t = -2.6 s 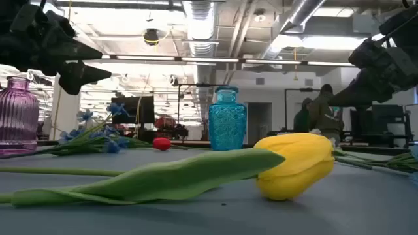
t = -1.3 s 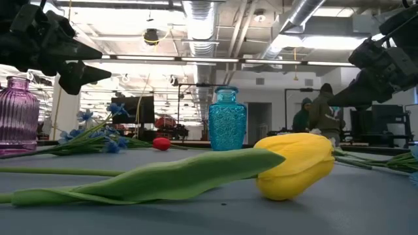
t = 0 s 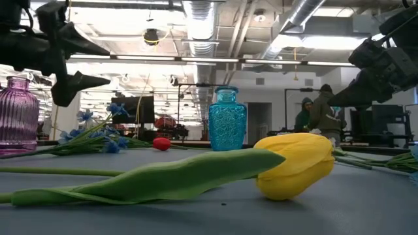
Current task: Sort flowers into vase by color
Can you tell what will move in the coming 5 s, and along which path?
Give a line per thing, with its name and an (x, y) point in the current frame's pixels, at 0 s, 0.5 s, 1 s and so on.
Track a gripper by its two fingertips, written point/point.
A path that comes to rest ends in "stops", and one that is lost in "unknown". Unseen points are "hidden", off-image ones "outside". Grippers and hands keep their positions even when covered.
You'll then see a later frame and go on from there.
white flower bunch: (325, 149) (325, 149) (325, 149) (325, 149) (325, 149) (325, 149) (325, 149) (325, 149) (318, 145) (303, 136) (285, 112)
blue flower bunch: (405, 164) (405, 164) (405, 164) (405, 164) (405, 164) (405, 164) (405, 164) (405, 164) (404, 161) (403, 153) (402, 149)
left gripper: (110, 54)/(110, 82) (110, 43)/(113, 71) (114, 28)/(119, 52) (121, 11)/(127, 26) (128, 0)/(135, 12) (135, 0)/(142, 13) (142, 1)/(148, 15) (145, 2)/(150, 17) (145, 6)/(149, 20) (143, 12)/(146, 25) (140, 19)/(142, 30)
right gripper: (327, 102)/(329, 104) (320, 79)/(322, 82) (306, 52)/(308, 55) (288, 23)/(289, 27) (278, 19)/(282, 22) (282, 52)/(291, 54) (289, 88)/(304, 89) (297, 124)/(316, 126) (298, 142)/(313, 144) (297, 141)/(306, 142) (289, 122)/(294, 124)

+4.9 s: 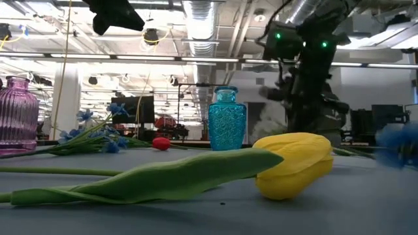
white flower bunch: (291, 129) (261, 45) (237, 2) (225, 1) (232, 5) (231, 16) (230, 23) (231, 31) (221, 47) (209, 47) (209, 47)
blue flower bunch: (402, 148) (401, 156) stops
left gripper: (141, 17)/(143, 29) (138, 27)/(138, 36) (142, 27)/(143, 35) (144, 30)/(144, 37) (143, 28)/(143, 34) (144, 28)/(144, 35) (143, 29)/(143, 35) (143, 29)/(143, 35) (143, 29)/(143, 36) (142, 31)/(142, 38) (138, 75)/(136, 79)
right gripper: (296, 140)/(300, 141) (264, 54)/(267, 56) (233, 2)/(236, 4) (223, 2)/(224, 2) (226, 9)/(227, 11) (223, 27)/(225, 30) (222, 34)/(224, 37) (232, 36)/(234, 43) (238, 31)/(242, 44) (272, 27)/(273, 42) (282, 0)/(283, 7)

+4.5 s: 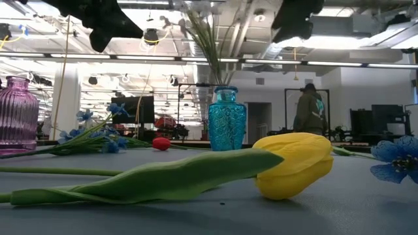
white flower bunch: (121, 140) (121, 140) (121, 140) (121, 140) (119, 137) (113, 127) (111, 83) (93, 22) hidden hidden hidden
left gripper: (142, 31)/(142, 38) (138, 75)/(136, 79) (145, 105)/(141, 108) (139, 137)/(135, 136) (130, 142)/(128, 141) (130, 135)/(129, 134) (134, 78)/(132, 79) (115, 16)/(113, 17) outside outside outside
right gripper: (272, 27)/(273, 42) (282, 0)/(283, 7) outside outside outside outside outside outside outside outside outside

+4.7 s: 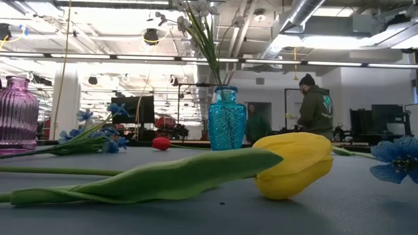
white flower bunch: hidden hidden hidden hidden hidden hidden hidden (241, 0) (233, 6) (224, 27) (223, 33)
right gripper: outside outside outside outside outside outside outside (235, 1)/(237, 2) (226, 11)/(227, 14) (217, 36)/(218, 38) (215, 41)/(216, 44)

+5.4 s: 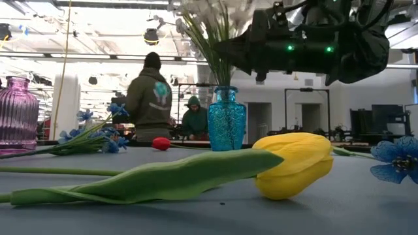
yellow tulip: (338, 151) (338, 151) (338, 151) (338, 151) (338, 151) (338, 151) (327, 142) (297, 82) (268, 5) (263, 4) (254, 17)
right gripper: (212, 46)/(214, 50) (245, 52)/(246, 62) (279, 59)/(278, 74) (312, 91)/(319, 102) (335, 133)/(351, 135) (339, 151)/(352, 151) (330, 144)/(337, 145) (299, 81)/(302, 83) (267, 2)/(269, 4) (263, 1)/(264, 1) (254, 8)/(255, 11)

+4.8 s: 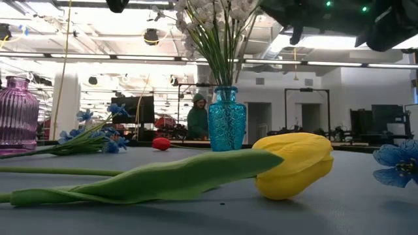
yellow tulip: (257, 12) (250, 25) (243, 41) (240, 48) (244, 50) (249, 52) stops
right gripper: (257, 3)/(258, 5) (249, 17)/(250, 20) (240, 34)/(241, 36) (235, 42)/(236, 45) (241, 43)/(242, 53) (265, 40)/(262, 58) (303, 11)/(293, 37) outside outside outside outside

